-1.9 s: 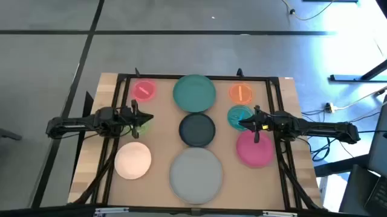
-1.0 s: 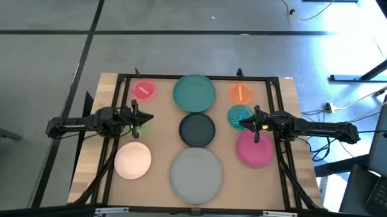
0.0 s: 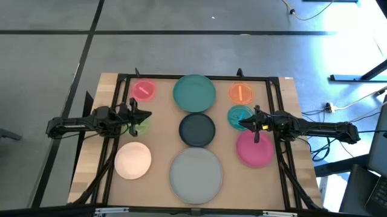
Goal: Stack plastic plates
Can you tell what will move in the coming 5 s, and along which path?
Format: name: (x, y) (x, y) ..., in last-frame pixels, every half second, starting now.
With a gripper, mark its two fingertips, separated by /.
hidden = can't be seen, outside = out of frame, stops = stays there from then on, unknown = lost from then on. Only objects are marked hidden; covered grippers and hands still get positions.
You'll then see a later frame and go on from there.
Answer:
teal green plate: (194, 93) (194, 93) (194, 93) (194, 93) (194, 93) (194, 93) (194, 93) (194, 93) (200, 89) (201, 89) (198, 112)
robot's left gripper: (151, 113)/(151, 113) (150, 107)/(150, 108) (149, 105)/(150, 106) (150, 105)/(150, 106) (150, 106)/(150, 106) (150, 107)/(150, 107) (150, 107)/(150, 107) (150, 107)/(150, 107) (150, 107)/(150, 107) (150, 106)/(150, 107) (152, 117)/(152, 117)
robot's right gripper: (238, 123)/(238, 122) (239, 119)/(239, 118) (236, 107)/(236, 106) (223, 105)/(224, 102) (212, 123)/(212, 115) (212, 138)/(212, 129) (215, 113)/(216, 104) (212, 107)/(211, 100) (210, 105)/(209, 103) (208, 105)/(208, 105) (207, 135)/(207, 134)

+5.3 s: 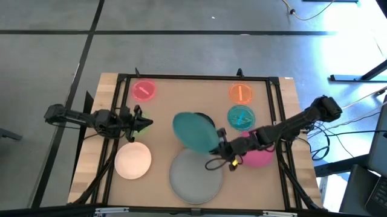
teal green plate: (197, 133) (192, 159) (193, 169) (194, 172) stops
dark navy plate: (197, 130) (197, 130) (197, 130) (197, 130) (197, 129) (197, 128) (197, 128) (199, 126) (201, 124) (199, 135) (197, 149)
robot's right gripper: (210, 153)/(210, 153) (209, 179)/(209, 179) (209, 189)/(209, 189) (210, 192)/(209, 187) (212, 183)/(209, 176) (209, 146)/(208, 138) (212, 141)/(211, 135) (209, 143)/(208, 137) (208, 140)/(208, 139) (205, 139)/(205, 138) (203, 162)/(203, 162)

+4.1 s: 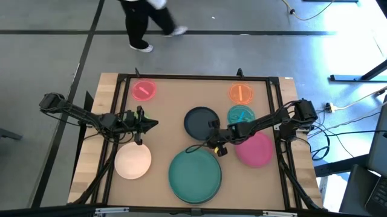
dark navy plate: (201, 124) (199, 138) (196, 152) (194, 164) (193, 168) (194, 171) stops
magenta plate: (255, 148) (255, 148) (255, 148) (255, 148) (255, 148) (255, 148) (255, 148) (255, 148) (255, 148) (246, 143) (237, 144)
robot's right gripper: (208, 139)/(208, 139) (203, 142)/(203, 142) (204, 168)/(203, 167) (206, 180)/(206, 179) (205, 185)/(204, 182) (215, 176)/(214, 172) (234, 163)/(234, 158) (245, 161)/(246, 158) (243, 162)/(244, 158) (241, 160)/(241, 160) (233, 156)/(233, 156)

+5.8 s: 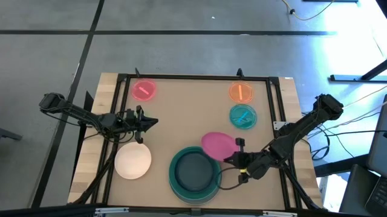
magenta plate: (220, 146) (208, 160) (200, 167) (198, 167) stops
robot's left gripper: (158, 120)/(158, 121) (158, 120)/(158, 121) (158, 120)/(158, 121) (158, 121)/(158, 121) (158, 118)/(158, 119) (163, 136)/(162, 140) (166, 158)/(165, 163) (154, 167)/(155, 172) (145, 172)/(146, 177) (138, 175)/(141, 180) (139, 175)/(141, 179)
robot's right gripper: (224, 161)/(224, 161) (214, 173)/(214, 173) (208, 184)/(208, 184) (206, 183)/(205, 181) (209, 190)/(207, 183) (217, 197)/(215, 189) (216, 197)/(214, 189) (214, 193)/(213, 185) (213, 190)/(213, 182) stops

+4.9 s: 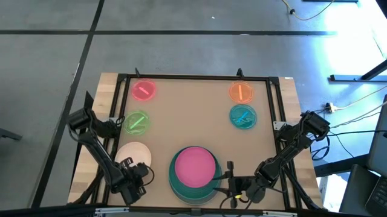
pale pink plate: (133, 160) (133, 160) (134, 158) (153, 156) (175, 156) (193, 161) (196, 166) stops
robot's left gripper: (139, 175)/(141, 180) (141, 177)/(141, 177) (141, 175)/(141, 176) (152, 175)/(152, 175) (177, 177)/(177, 178) (192, 179)/(192, 179) (193, 185)/(192, 186) (190, 184)/(190, 185) (189, 184)/(189, 189) (182, 195)/(182, 200) (179, 194)/(178, 199)
robot's right gripper: (212, 188)/(212, 180) (212, 188)/(212, 180) (212, 188)/(212, 180) (212, 188)/(212, 180) (212, 185)/(212, 178) (217, 188)/(217, 180) (225, 186)/(226, 178) (225, 185)/(226, 177) (223, 179)/(224, 171) (227, 147)/(229, 141) (234, 129)/(237, 124)

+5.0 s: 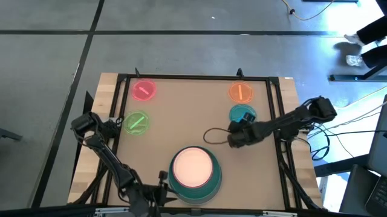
small translucent blue plate: (243, 116) (243, 116) (241, 114) (225, 125) (215, 139) (208, 156) (203, 165) (196, 163) stops
robot's left gripper: (179, 194)/(178, 199) (178, 187)/(177, 191) (178, 186)/(178, 191) (182, 181)/(182, 186) (186, 176)/(186, 181) (186, 177)/(185, 181) (175, 179)/(174, 184) stops
robot's right gripper: (234, 129)/(237, 124) (235, 125)/(238, 121) (234, 123)/(234, 123) (222, 136)/(223, 136) (215, 152)/(215, 152) (216, 173)/(216, 173) (211, 183)/(211, 183) (200, 177)/(200, 177) (203, 179)/(203, 178) (204, 183)/(202, 177) (205, 181)/(204, 176)

